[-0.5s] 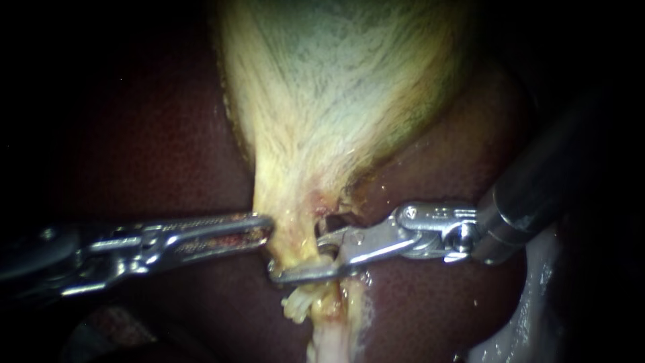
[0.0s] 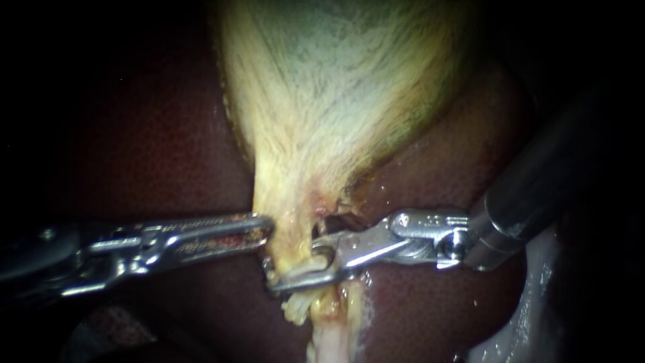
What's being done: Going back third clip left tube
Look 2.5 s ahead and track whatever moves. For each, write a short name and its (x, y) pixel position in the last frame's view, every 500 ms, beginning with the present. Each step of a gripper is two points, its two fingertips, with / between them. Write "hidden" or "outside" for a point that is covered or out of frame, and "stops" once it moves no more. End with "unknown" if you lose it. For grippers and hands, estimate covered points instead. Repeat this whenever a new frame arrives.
white surgical clip: (298, 268) (298, 267) (295, 265) (299, 261) (311, 256) (319, 253)
yellowish duct tube: (298, 258) (296, 257) (294, 257) (298, 255) (311, 252) (321, 251)
left gripper: (273, 222)/(267, 240) (270, 222)/(263, 239) (266, 219)/(260, 237) (271, 216)/(265, 234) (291, 212)/(286, 228) (306, 209)/(301, 224)
right gripper: (266, 262)/(271, 288) (301, 245)/(301, 292) (347, 223)/(352, 280) (390, 191)/(397, 253) (393, 189)/(399, 251) (389, 192)/(395, 255)

